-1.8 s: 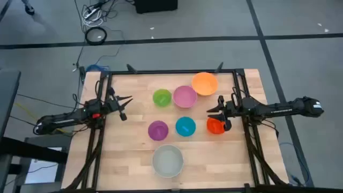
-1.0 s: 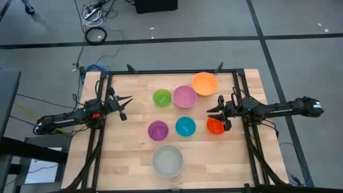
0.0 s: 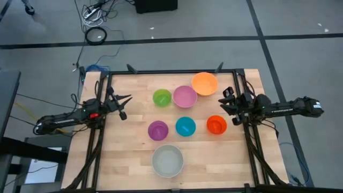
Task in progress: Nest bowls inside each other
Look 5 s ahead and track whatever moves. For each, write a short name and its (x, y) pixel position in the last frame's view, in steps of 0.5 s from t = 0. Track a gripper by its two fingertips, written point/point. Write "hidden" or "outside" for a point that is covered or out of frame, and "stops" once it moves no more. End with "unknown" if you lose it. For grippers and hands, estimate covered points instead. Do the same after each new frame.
robot's left gripper: (132, 96)/(133, 98) (132, 101)/(133, 103) (126, 95)/(126, 97) (120, 93)/(120, 94) (144, 99)/(144, 102) (144, 99)/(144, 105) (136, 122)/(136, 127) (140, 144)/(140, 148) (143, 151)/(143, 155) (150, 160)/(151, 164) (155, 165)/(156, 168)
robot's right gripper: (221, 105)/(219, 101) (224, 103)/(222, 99) (224, 96)/(223, 92) (207, 97)/(207, 93) (215, 79)/(217, 77) (216, 103)/(220, 99) (207, 124)/(210, 120) (190, 149)/(192, 144) (181, 155)/(183, 151) stops

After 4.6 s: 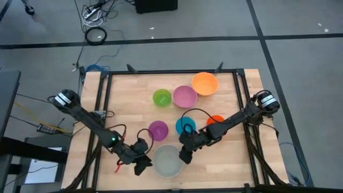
gray bowl: (168, 161) (171, 162) (174, 163) (187, 124) (199, 88) (201, 84) (198, 88) stops
light orange bowl: (205, 84) (205, 84) (205, 84) (205, 84) (205, 84) (203, 86) (198, 90) stops
pink bowl: (185, 96) (185, 96) (185, 96) (185, 96) (185, 96) (182, 99) (178, 102) stops
robot's left gripper: (151, 162)/(152, 165) (155, 166)/(155, 169) (157, 169)/(156, 173) (161, 155)/(160, 159) (158, 117)/(157, 122) (159, 115)/(159, 120) (159, 116)/(159, 121) (152, 107)/(153, 112) (142, 99)/(144, 103) (141, 101)/(143, 105) (142, 103)/(144, 107)
robot's right gripper: (180, 154)/(182, 149) (178, 156)/(181, 152) (177, 153)/(178, 153) (190, 118)/(190, 118) (212, 75)/(212, 75) (213, 76)/(213, 76) (214, 87)/(218, 85) (202, 95)/(206, 92) (186, 108)/(191, 106) stops

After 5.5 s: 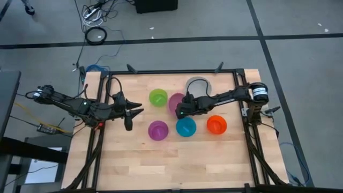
pink bowl: (180, 105) (175, 107) (175, 103) (184, 93) (196, 88) stops
small red-orange bowl: (217, 124) (217, 124) (217, 124) (217, 124) (217, 124) (217, 124) (217, 124) (217, 124) (217, 123) (220, 119) (222, 114)
blue bowl: (186, 127) (190, 135) stops
robot's right gripper: (185, 110)/(189, 109) (183, 108)/(184, 108) (181, 104)/(181, 104) (195, 90)/(195, 90) (209, 84)/(209, 84) (210, 89)/(215, 87) (215, 107)/(220, 104) (213, 135)/(218, 130) (211, 136)/(215, 131) (210, 133)/(213, 130) (215, 122)/(216, 122)

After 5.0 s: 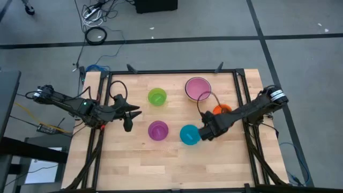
small red-orange bowl: (222, 114) (204, 84) (198, 88) (198, 90) stops
blue bowl: (190, 135) (190, 135) (190, 135) (190, 135) (190, 135) (190, 135) (192, 136) (193, 121) (194, 106) (195, 91) (195, 91)
robot's right gripper: (215, 122)/(216, 122) (196, 92)/(196, 92) (192, 95)/(194, 94) (191, 111)/(195, 107) (198, 129)/(202, 124) (195, 133)/(200, 129) (197, 131)/(197, 131) (199, 96)/(199, 96) (202, 83)/(202, 83) (201, 89)/(204, 87) (205, 90)/(210, 86)

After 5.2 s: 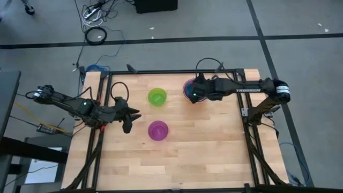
purple bowl: (158, 130) (158, 130) (158, 130) (158, 130) (158, 130) (162, 132) (175, 118) (193, 94) (196, 90) stops
robot's left gripper: (139, 111)/(141, 115) (141, 111)/(143, 115) (139, 121)/(140, 124) (146, 127)/(149, 130) (147, 126)/(151, 129) (152, 128)/(154, 130) (175, 101)/(175, 101) (190, 82)/(190, 82) (189, 80)/(190, 81) (176, 78)/(179, 82) (151, 80)/(153, 84)
robot's right gripper: (197, 88)/(202, 85) (195, 96)/(199, 93) (207, 97)/(212, 94) (218, 119)/(222, 115) (216, 124)/(220, 119) (215, 124)/(220, 119) (215, 123)/(219, 118) (215, 123)/(219, 119) (214, 125)/(218, 120) stops

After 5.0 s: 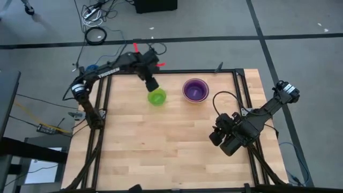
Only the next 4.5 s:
green bowl: (157, 96) (157, 96) (160, 97) (162, 98) (169, 95) (185, 85) (192, 84) (193, 89) stops
robot's left gripper: (151, 79)/(154, 83) (148, 84)/(151, 88) (147, 88)/(151, 91) (149, 94)/(152, 96) (169, 91)/(169, 91) (186, 77)/(186, 77) (190, 80)/(190, 80) (189, 82)/(190, 83) (189, 82)/(191, 84) (193, 86)/(193, 88)
robot's right gripper: (213, 127)/(218, 123) (213, 126)/(217, 122) (212, 124)/(216, 120) (212, 125)/(216, 121) (212, 125)/(216, 121) (213, 124)/(217, 120) (213, 124)/(218, 119) (213, 123)/(217, 119) (213, 123)/(217, 119) (205, 128)/(208, 122)

